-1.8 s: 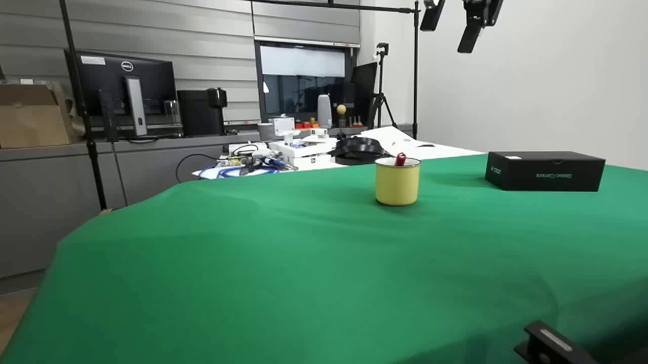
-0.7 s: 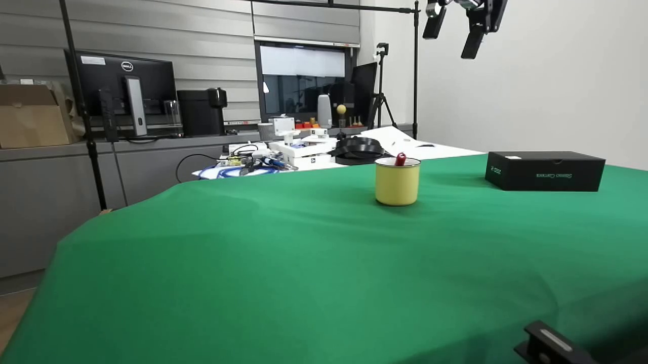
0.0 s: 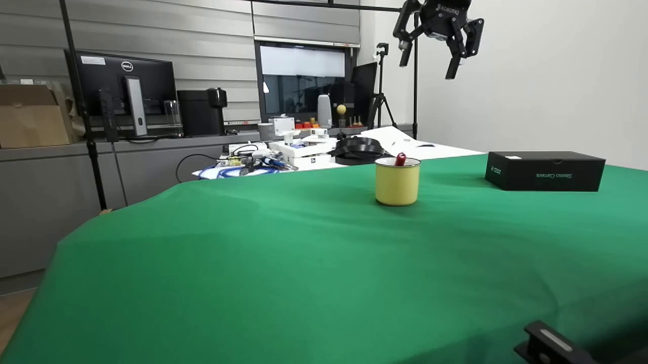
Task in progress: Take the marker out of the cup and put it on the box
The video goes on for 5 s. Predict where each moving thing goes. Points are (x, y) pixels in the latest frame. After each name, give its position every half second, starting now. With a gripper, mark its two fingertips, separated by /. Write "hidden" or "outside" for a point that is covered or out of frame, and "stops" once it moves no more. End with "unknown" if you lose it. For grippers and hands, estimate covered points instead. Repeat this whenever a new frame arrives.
gripper: (448, 79)/(405, 67) (426, 96)/(383, 82) (406, 113)/(365, 96) (404, 116)/(364, 97) (407, 124)/(367, 106) (407, 135)/(372, 115) (411, 146)/(376, 126) (417, 150)/(381, 131) (420, 161)/(383, 143) (409, 168)/(385, 157) (399, 166)/(390, 162)

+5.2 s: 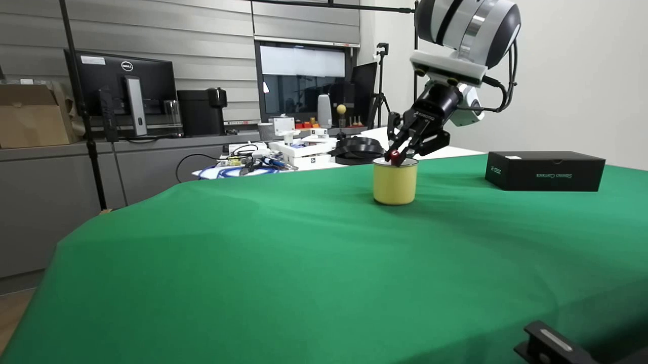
marker with red cap: (392, 175) (382, 154) (373, 128) (377, 104) (406, 100) (435, 104) (452, 104) (469, 104) (485, 109) stops
gripper: (397, 165)/(388, 161) (383, 149)/(374, 144) (373, 124)/(365, 119) (370, 97)/(364, 93) (398, 99)/(393, 95) (426, 104)/(421, 101) (446, 105)/(441, 102) (461, 106)/(455, 103) (476, 112)/(470, 109) stops

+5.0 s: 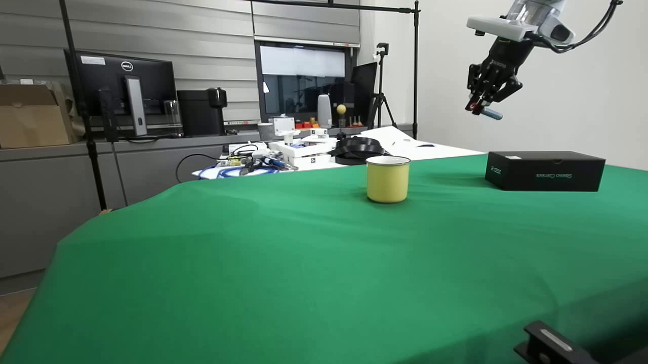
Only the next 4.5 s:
marker with red cap: (484, 111) (500, 118) (521, 127) (534, 139) (537, 143) (537, 145) (537, 147) stops
gripper: (475, 114)/(469, 111) (489, 120)/(483, 117) (507, 130)/(502, 127) (517, 142)/(512, 139) (519, 146)/(514, 143) (520, 149)/(516, 146) (520, 150)/(515, 146) (525, 151)/(509, 140) (523, 138)/(503, 124) (519, 127)/(498, 114)

